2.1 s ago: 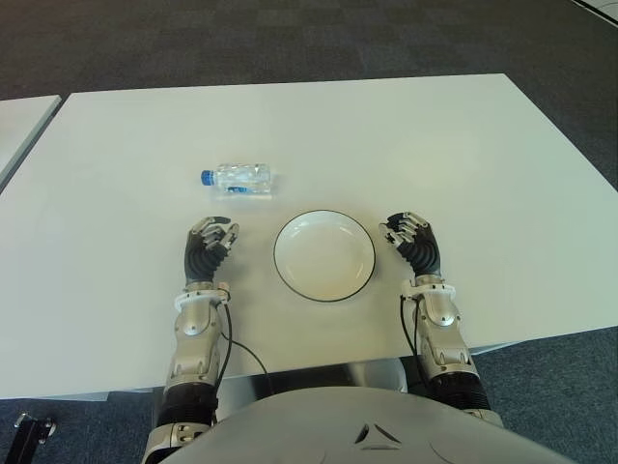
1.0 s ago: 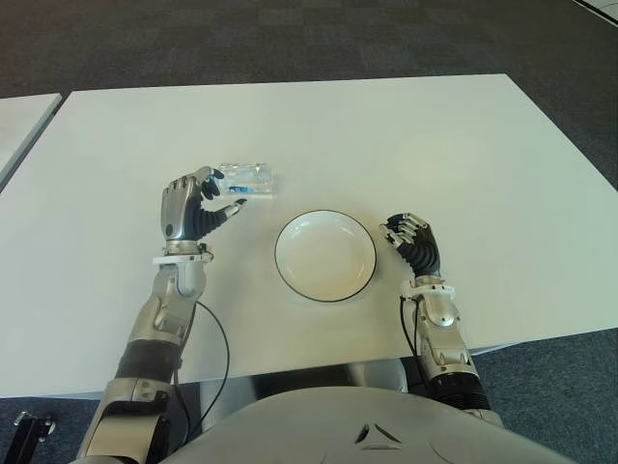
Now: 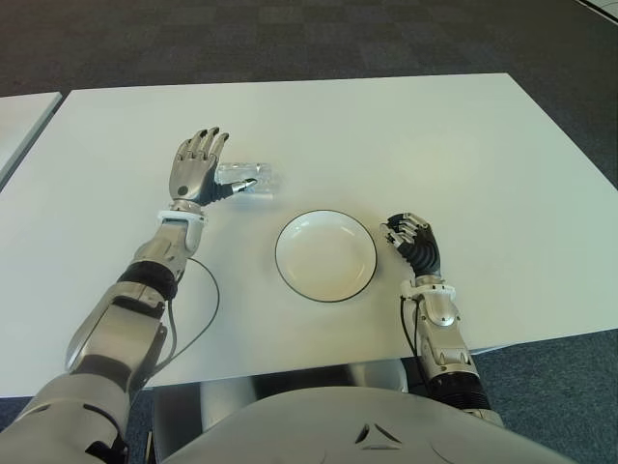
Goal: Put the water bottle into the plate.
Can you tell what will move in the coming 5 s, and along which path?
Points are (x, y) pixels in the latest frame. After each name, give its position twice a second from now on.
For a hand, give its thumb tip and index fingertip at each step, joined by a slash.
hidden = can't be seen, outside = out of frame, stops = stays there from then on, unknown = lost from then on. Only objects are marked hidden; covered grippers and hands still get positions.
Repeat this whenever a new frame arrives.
clear water bottle with blue cap: (238, 179) (238, 179) (238, 179) (239, 180) (235, 184) (232, 185) (228, 186) (225, 187) (223, 188) (220, 187) (218, 187)
left robot hand: (256, 181)/(228, 134) (260, 189)/(239, 145) (264, 197)/(249, 156) (268, 204)/(256, 164) (268, 210)/(258, 170) (267, 208)/(255, 170) (263, 208)/(249, 172) (259, 209)/(243, 174) (256, 210)/(239, 175) stops

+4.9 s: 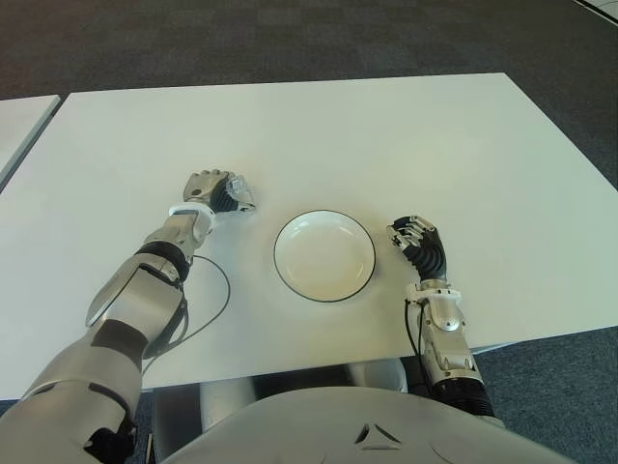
clear water bottle with blue cap: (217, 187) (219, 187) (225, 185) (232, 166) (251, 139) (284, 155) (309, 188) (320, 223) (323, 241) (329, 243) (331, 245)
left robot hand: (254, 208)/(235, 175) (257, 206)/(237, 174) (261, 203)/(239, 172) (268, 185)/(249, 149) (289, 165)/(272, 118) (318, 186)/(308, 133) (335, 227)/(338, 174) (338, 263)/(348, 213) (336, 281)/(349, 235) (342, 281)/(353, 237) (344, 283)/(362, 239)

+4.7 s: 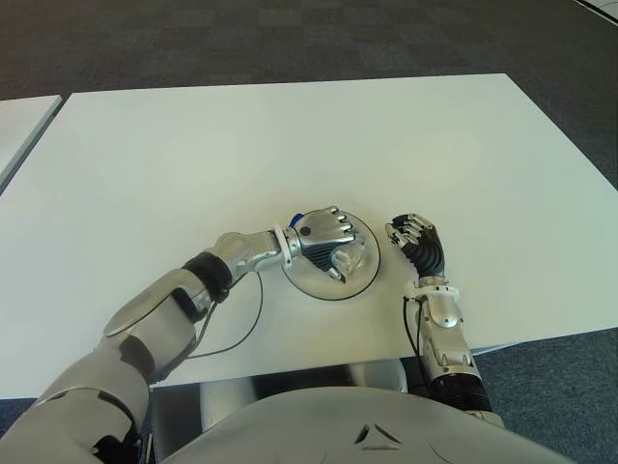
clear water bottle with blue cap: (331, 244) (330, 246) (330, 248) (326, 249) (320, 248) (313, 238) (310, 228) (308, 222) (306, 218) (303, 214) (308, 230)
white plate with dark rim: (330, 254) (329, 257) (329, 260) (326, 260) (321, 258) stops
left robot hand: (345, 281)/(355, 238) (344, 285)/(367, 240) (342, 288)/(378, 242) (342, 290)/(379, 241) (339, 291)/(371, 238) (338, 278)/(363, 222) (339, 263)/(358, 203) (339, 253)/(352, 189) (337, 244)/(346, 178) (334, 236)/(337, 169) (341, 258)/(348, 194)

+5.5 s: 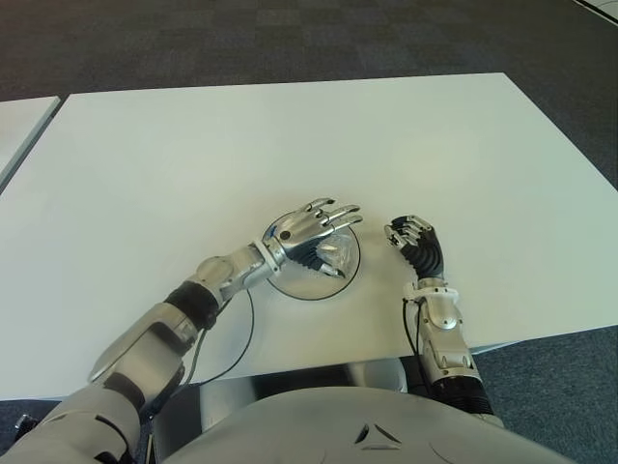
clear water bottle with blue cap: (313, 245) (314, 246) (313, 244) (308, 234) (302, 225) (300, 212) (298, 216) (299, 226) (302, 232) stops
left robot hand: (345, 276)/(362, 218) (343, 281)/(365, 225) (341, 279)/(362, 223) (339, 264)/(351, 206) (336, 250)/(339, 190) (332, 230)/(322, 168) (330, 235)/(323, 173) (331, 252)/(331, 195) (332, 261)/(333, 215) stops

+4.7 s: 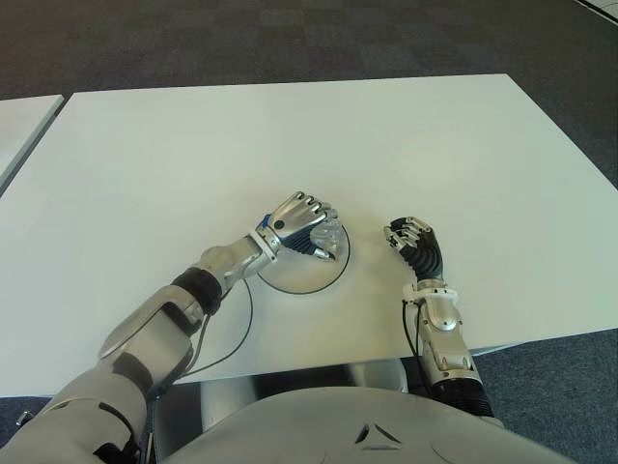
left robot hand: (335, 258)/(337, 213) (335, 258)/(337, 213) (335, 258)/(347, 209) (337, 259)/(350, 204) (337, 260)/(350, 204) (337, 262)/(350, 207) (337, 266)/(351, 211) (333, 267)/(351, 214) (331, 267)/(346, 223) (329, 265)/(341, 224) (328, 263)/(340, 223)

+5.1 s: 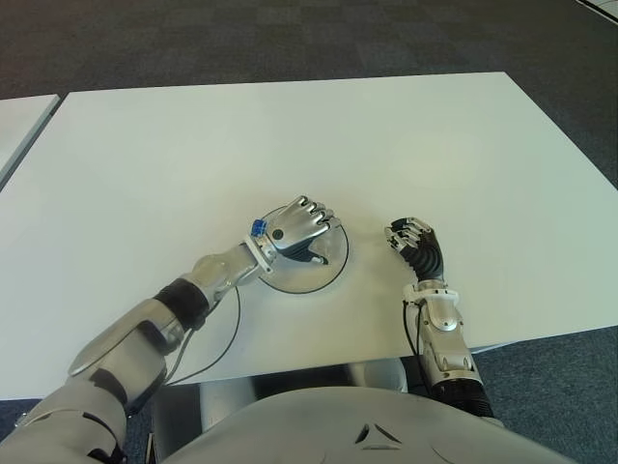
left robot hand: (327, 262)/(340, 222) (325, 259)/(338, 219) (327, 248)/(338, 207) (331, 251)/(352, 192) (332, 248)/(349, 187) (332, 246)/(346, 183) (332, 247)/(343, 184) (329, 232)/(326, 165) (301, 215)/(284, 153) (264, 208)/(242, 160) (249, 217)/(230, 184)

